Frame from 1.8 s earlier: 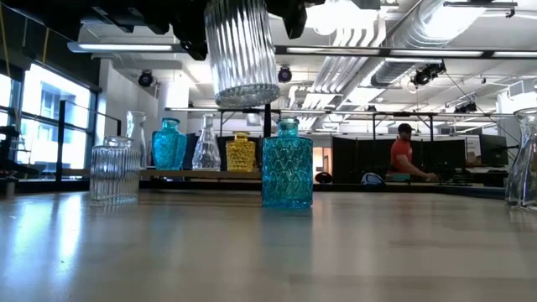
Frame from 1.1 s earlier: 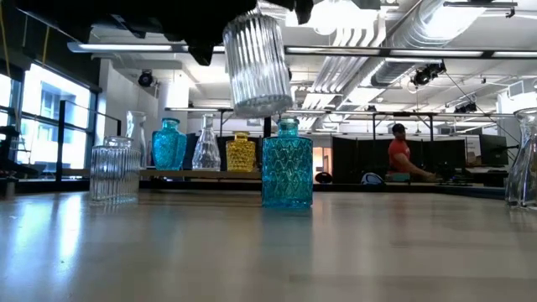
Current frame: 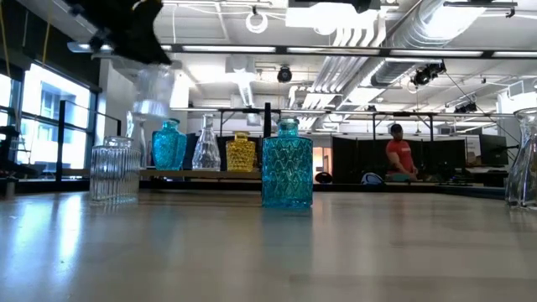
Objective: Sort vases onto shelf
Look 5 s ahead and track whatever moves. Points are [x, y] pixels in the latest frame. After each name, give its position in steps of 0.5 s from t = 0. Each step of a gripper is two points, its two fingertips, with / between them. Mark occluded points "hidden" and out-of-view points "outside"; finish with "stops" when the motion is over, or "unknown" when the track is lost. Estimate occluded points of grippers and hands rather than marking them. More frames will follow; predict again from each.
clear ribbed glass bottle: [154, 86] [126, 116] [119, 142] stops
robot's left gripper: [163, 66]/[169, 64] [133, 95]/[142, 96] [121, 119]/[130, 119] [118, 120]/[133, 122] [126, 104]/[141, 105] [149, 86]/[159, 86] [144, 125]/[145, 125] [133, 138]/[133, 138] [138, 138]/[138, 138] [131, 129]/[131, 129] [113, 137]/[113, 137]

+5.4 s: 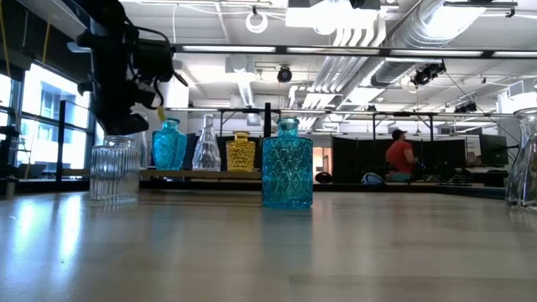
teal cylindrical glass bottle: [287, 165] [287, 165] [287, 165] [287, 165] [286, 165] [279, 165] [265, 155] [221, 111] [172, 110] [155, 133] [158, 139]
robot's left gripper: [114, 139]/[114, 139] [118, 140]/[118, 140] [145, 115]/[145, 115] [188, 74]/[188, 74] [190, 62]/[190, 62] [192, 60]/[192, 60] [187, 39]/[187, 39] [173, 32]/[173, 32] [145, 24]/[145, 24] [131, 25]/[131, 25] [131, 25]/[131, 25]
robot's right gripper: outside outside outside/[301, 8] [313, 45]/[316, 59] [290, 99]/[304, 113] [270, 125]/[285, 137] [251, 129]/[256, 131] [207, 82]/[212, 86] [161, 85]/[167, 88] [146, 109]/[151, 111] [149, 120]/[155, 121]

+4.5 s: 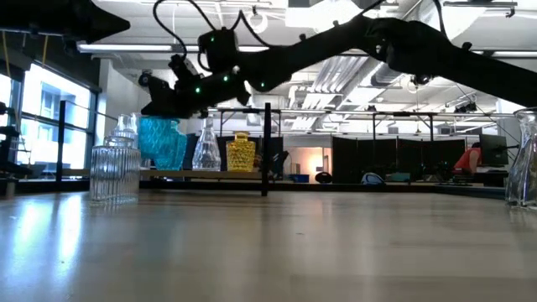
teal cylindrical glass bottle: [155, 133] [158, 139] [160, 145] stops
robot's left gripper: [131, 25]/[131, 25] [131, 25]/[131, 25] [132, 26]/[132, 26] [132, 24]/[132, 24] [133, 23]/[133, 23] [139, 28]/[139, 28] [174, 81]/[174, 81] [167, 147]/[167, 147] [162, 150]/[162, 150] [166, 150]/[166, 150] [146, 148]/[146, 148]
robot's right gripper: [146, 109]/[151, 111] [149, 120]/[155, 121] [150, 120]/[161, 122] [146, 96]/[157, 100] [170, 41]/[173, 42] [181, 47]/[181, 47] [252, 56]/[252, 56] [264, 69]/[264, 69] stops

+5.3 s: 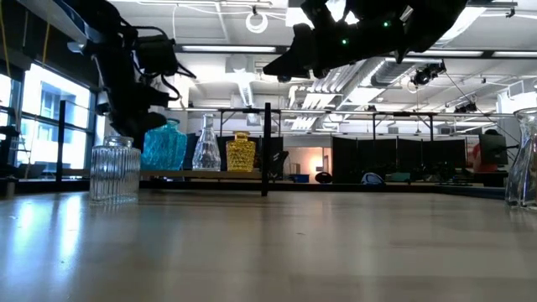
robot's left gripper: [140, 152]/[140, 152] [149, 153]/[149, 153] [157, 144]/[157, 144] [182, 109]/[182, 109] [212, 62]/[212, 62] [243, 21]/[243, 21] [259, 14]/[259, 14] [259, 7]/[259, 7] [215, 8]/[215, 8] [208, 9]/[208, 9] [208, 10]/[208, 10]
robot's right gripper: [264, 71]/[264, 71] [264, 72]/[264, 72] [264, 72]/[264, 72] [270, 74]/[270, 74] [355, 74]/[357, 77] [486, 79]/[499, 79] [531, 106]/outside [514, 129]/[532, 127] [506, 128]/[516, 127] [504, 124]/[518, 124] [511, 128]/[523, 128]

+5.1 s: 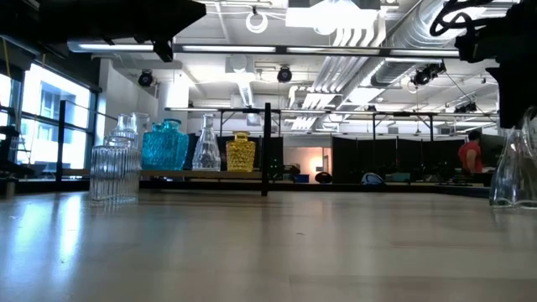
clear tapered glass vase: [518, 159] [433, 126] [282, 107] [226, 158] [220, 158] [220, 158] [220, 158] [220, 158] [221, 158] [223, 158] [223, 153]
robot's left gripper: [206, 10]/[206, 10] [189, 21]/[189, 21] [186, 32]/[186, 32] [186, 39]/[186, 39] [186, 39]/[186, 39] [185, 40]/[185, 40] [187, 47]/[187, 47] [202, 100]/[202, 95] [213, 115]/[218, 108] [230, 118]/[235, 111] [234, 123]/[237, 120]
robot's right gripper: [507, 128]/[516, 128] [428, 78]/[432, 83] [270, 70]/[273, 74] [223, 127]/[227, 127] [214, 116]/[222, 115] [250, 58]/[252, 58] [286, 80]/[286, 81] [319, 95]/[319, 95] stops

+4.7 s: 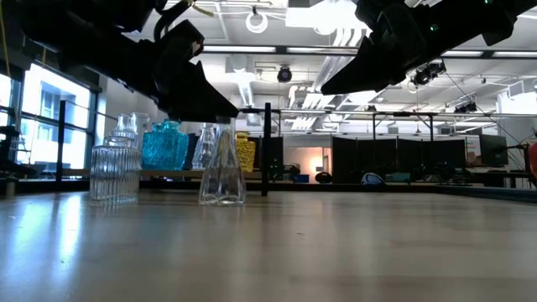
clear tapered glass vase: [223, 158] [222, 149] [210, 109] [207, 124] [204, 138] [204, 143] stops
robot's left gripper: [233, 121]/[237, 115] [237, 115]/[240, 113] [214, 87]/[221, 85] [209, 112]/[217, 112] [205, 118]/[212, 118] [203, 120]/[211, 120] [206, 125]/[214, 126] [202, 119]/[213, 121] [199, 118]/[213, 121] [195, 88]/[210, 91] [187, 118]/[193, 120]

